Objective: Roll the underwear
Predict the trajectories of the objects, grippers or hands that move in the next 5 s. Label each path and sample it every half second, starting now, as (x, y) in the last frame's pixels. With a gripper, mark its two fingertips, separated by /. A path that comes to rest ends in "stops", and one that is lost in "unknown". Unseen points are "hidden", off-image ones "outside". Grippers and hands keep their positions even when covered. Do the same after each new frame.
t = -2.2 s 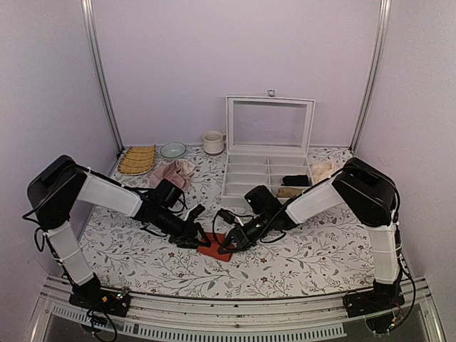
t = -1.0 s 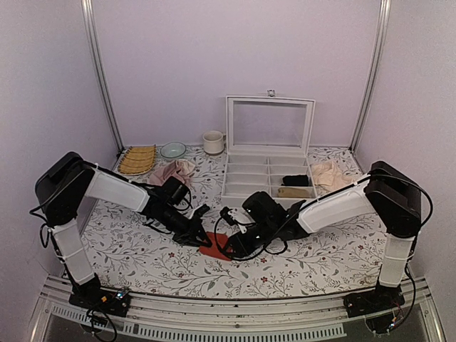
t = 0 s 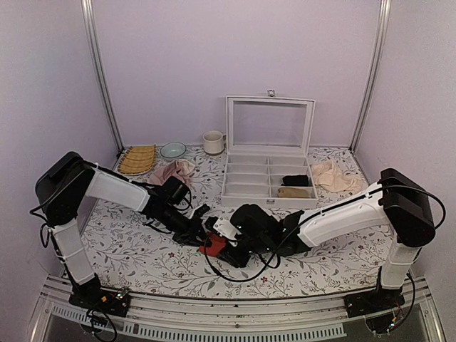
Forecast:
robot's left gripper: (209, 246)/(210, 246) (209, 246)/(210, 246) (209, 246)/(210, 245) (209, 246)/(210, 245) (199, 239)/(206, 236) (190, 223)/(197, 219) (188, 227)/(195, 223) (186, 230)/(195, 225) (187, 239)/(198, 237) (199, 237)/(210, 229) (210, 259)/(221, 249)
robot's right gripper: (217, 256)/(226, 242) (216, 258)/(224, 244) (217, 261)/(224, 248) (220, 254)/(221, 251) (219, 253)/(221, 251) (221, 251)/(223, 249) stops

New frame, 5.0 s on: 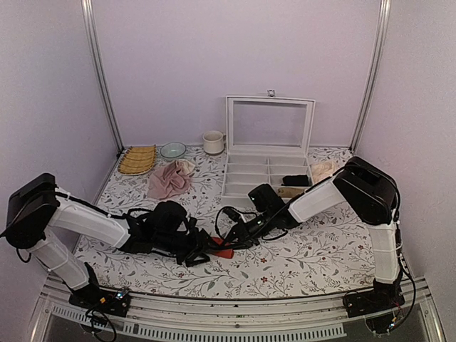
robot's left gripper: (210, 259)/(221, 249) (206, 257)/(215, 245) (208, 252)/(216, 239) (213, 253)/(219, 240) (213, 252)/(219, 239) (214, 251)/(219, 241) (214, 251)/(221, 236) (215, 252)/(220, 240) (217, 252)/(220, 246) (217, 252)/(219, 248) (211, 250)/(213, 246)
robot's right gripper: (224, 250)/(226, 251) (224, 251)/(226, 252) (223, 250)/(225, 251) (223, 250)/(225, 251) (223, 250)/(225, 251) (223, 251)/(224, 251) (223, 251)/(224, 252) (223, 253)/(225, 254) (224, 255)/(225, 256) (222, 254)/(227, 257) (238, 257)/(245, 260)

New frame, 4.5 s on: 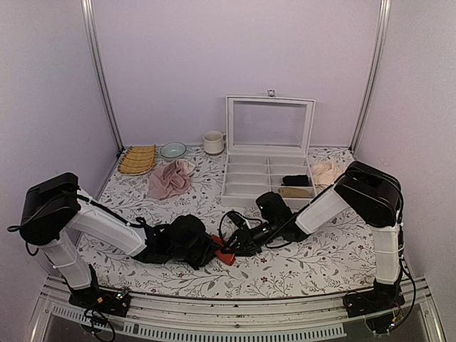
red underwear: (221, 251) (214, 247) (210, 220) (223, 189) (232, 176) (237, 177) (248, 168) (252, 171) (253, 178) (252, 186) (252, 189)
robot's left gripper: (217, 252)/(219, 248) (211, 250)/(213, 246) (204, 222)/(207, 219) (216, 188)/(219, 185) (229, 174)/(231, 170) (242, 164)/(244, 161) (245, 164)/(247, 161) (248, 169)/(250, 165) (251, 175)/(253, 171) (249, 184)/(250, 180) (249, 190)/(250, 186)
robot's right gripper: (222, 254)/(227, 257) (238, 257)/(245, 260) (253, 222)/(260, 227) (262, 210)/(270, 216) (274, 198)/(282, 205) (281, 197)/(289, 204) (281, 197)/(288, 204) (284, 198)/(292, 205) (293, 193)/(300, 199) stops

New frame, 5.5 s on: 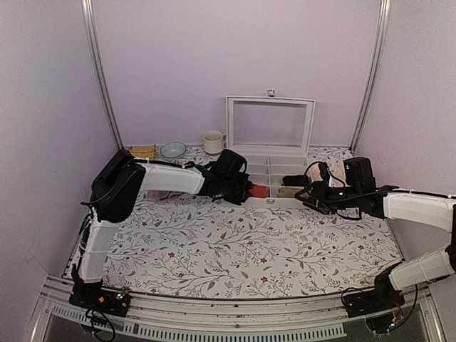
robot's left gripper: (250, 193)/(251, 189) (249, 195)/(251, 188) (248, 196)/(250, 186) (246, 196)/(249, 186) (243, 205)/(247, 194) (242, 186)/(248, 177) (244, 178)/(244, 177) (244, 188)/(244, 187) (247, 184)/(249, 183) (258, 187)/(259, 185) (258, 194)/(260, 193)

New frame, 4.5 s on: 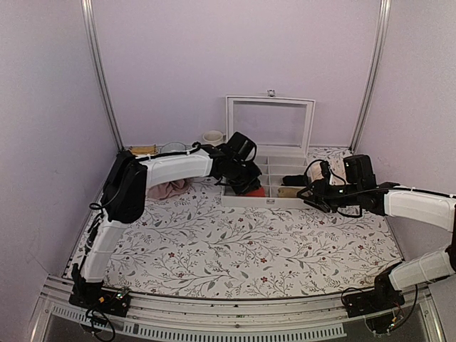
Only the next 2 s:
robot's left gripper: (258, 187)/(260, 186) (258, 194)/(260, 192) (254, 169)/(261, 164) (207, 160)/(232, 150) (199, 157)/(224, 150)
robot's right gripper: (298, 194)/(304, 200) (298, 194)/(304, 200) (297, 190)/(305, 196) (296, 176)/(310, 187) (297, 171)/(315, 184)

